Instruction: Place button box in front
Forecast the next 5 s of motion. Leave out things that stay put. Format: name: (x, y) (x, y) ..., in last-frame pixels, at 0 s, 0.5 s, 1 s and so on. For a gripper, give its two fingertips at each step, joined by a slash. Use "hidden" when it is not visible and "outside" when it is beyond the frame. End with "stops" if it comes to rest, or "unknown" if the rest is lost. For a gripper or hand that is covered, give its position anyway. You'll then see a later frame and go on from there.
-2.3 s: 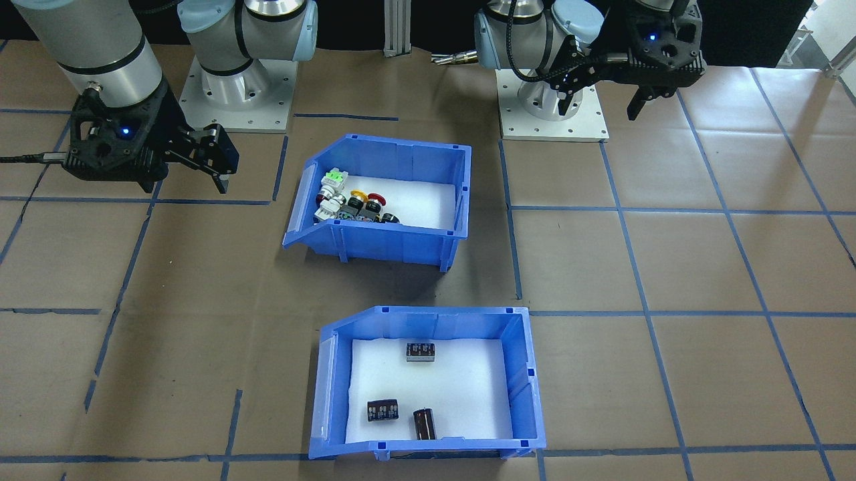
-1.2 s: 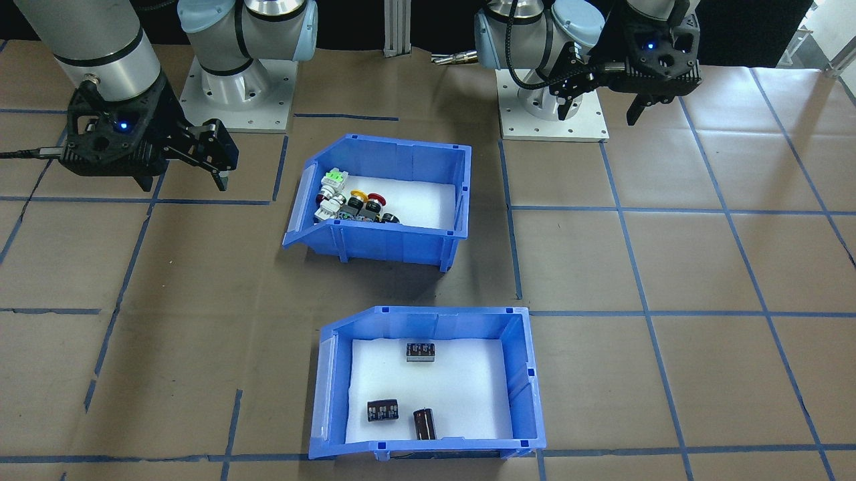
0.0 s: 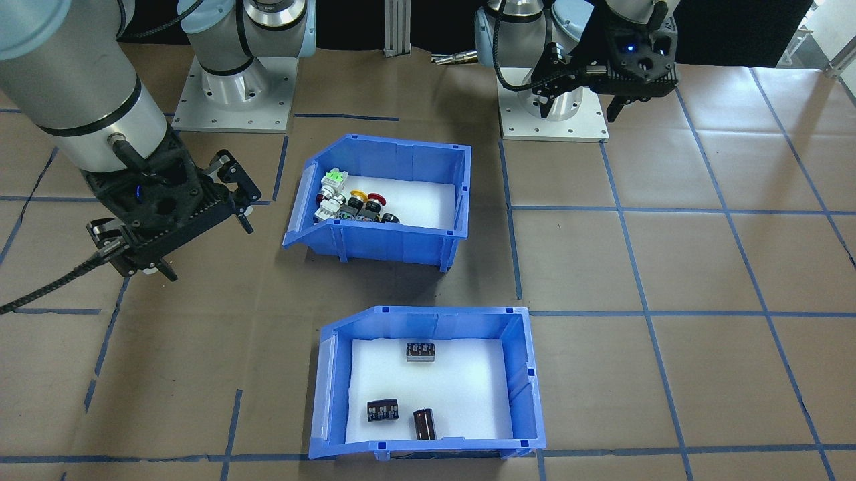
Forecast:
blue bin with push buttons: (384, 202) (384, 202) (384, 202) (384, 202) (384, 202) (384, 202) (384, 202) (384, 202) (384, 202) (383, 204) (431, 189)
blue bin with black capacitors: (428, 382) (428, 382) (428, 382) (428, 382) (429, 382) (430, 381) (431, 381) (431, 381) (431, 381) (431, 381) (367, 399)
left gripper: (249, 231)/(173, 278) (293, 307)/(225, 343) (346, 363)/(294, 391) (427, 361)/(414, 388) (448, 348)/(443, 374) (455, 332)/(451, 358) (462, 317)/(458, 341) (461, 319)/(457, 344) (459, 325)/(456, 346) (455, 333)/(453, 339) (388, 348)/(386, 356)
right gripper: (543, 116)/(611, 122) (502, 134)/(564, 139) (467, 145)/(522, 151) (455, 138)/(492, 148) (446, 137)/(471, 150) (439, 137)/(451, 154) (431, 138)/(431, 159) (427, 140)/(424, 161) (423, 143)/(420, 162) (423, 151)/(421, 158) (463, 138)/(461, 145)

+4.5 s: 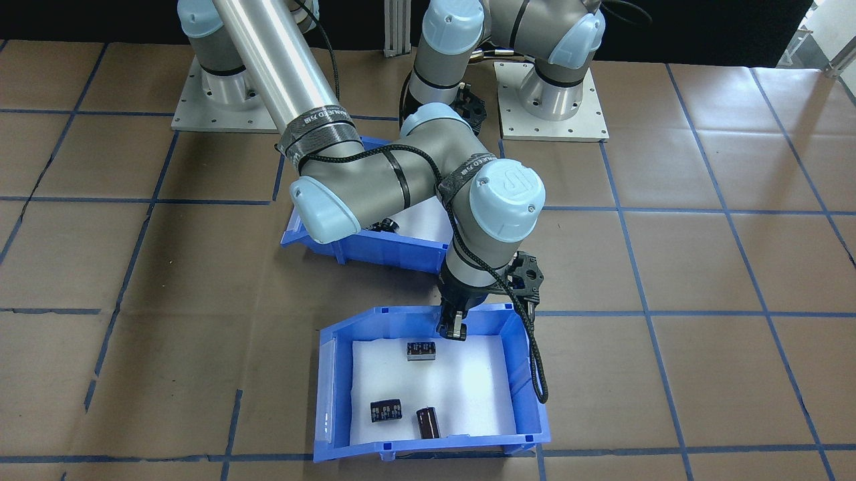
blue bin with push buttons: (383, 204) (431, 189) (480, 173) (511, 230) (542, 289) (511, 339) (447, 385) (402, 416) (397, 417) stops
blue bin with black capacitors: (431, 381) (367, 399) (304, 418) (209, 372) (112, 324) (77, 295) (76, 276) (76, 262) (79, 259) (103, 249) (172, 235)
left gripper: (455, 333)/(453, 339) (388, 348)/(386, 356) (322, 364)/(319, 374) (199, 315)/(193, 324) (74, 264)/(64, 272) (38, 233)/(28, 240) (50, 213)/(41, 220) (60, 198)/(52, 205) (65, 196)/(57, 203) (92, 187)/(85, 194) (170, 175)/(166, 181)
right gripper: (423, 151)/(421, 158) (463, 138)/(461, 145) (504, 125)/(500, 131) (540, 177)/(535, 183) (576, 231)/(570, 237) (546, 281)/(541, 288) (480, 328)/(477, 336) (430, 357)/(427, 367) (412, 343)/(406, 360) (441, 292)/(423, 314) (493, 206)/(514, 212)

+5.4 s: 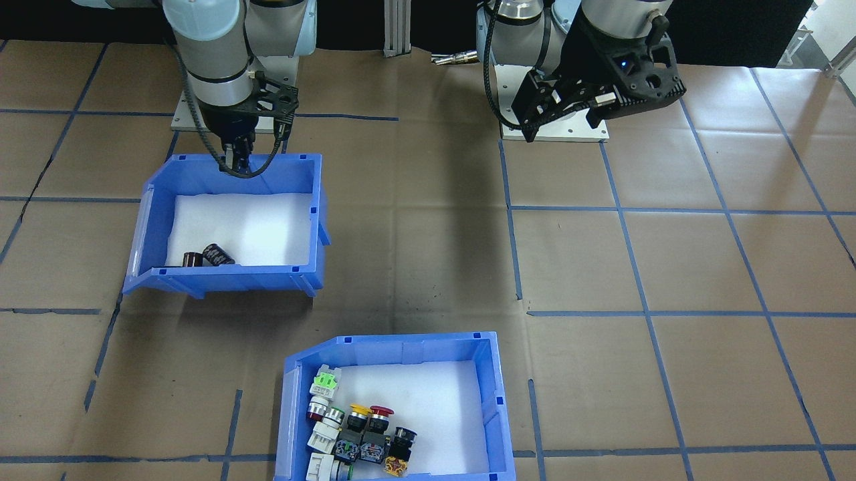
blue bin with black capacitors: (231, 224) (280, 222) (328, 219) (346, 219) (349, 221) stops
left gripper: (238, 166)/(237, 172) (288, 166)/(287, 172) (338, 166)/(337, 172) (359, 168)/(357, 174) (364, 169)/(362, 177) (363, 168)/(362, 181) (362, 167)/(361, 185) (330, 160)/(308, 189) (295, 153)/(250, 192) (268, 171)/(212, 198) (243, 193)/(177, 204)
right gripper: (528, 140)/(595, 127) (535, 122)/(601, 117) (541, 103)/(607, 107) (544, 98)/(610, 104) stops

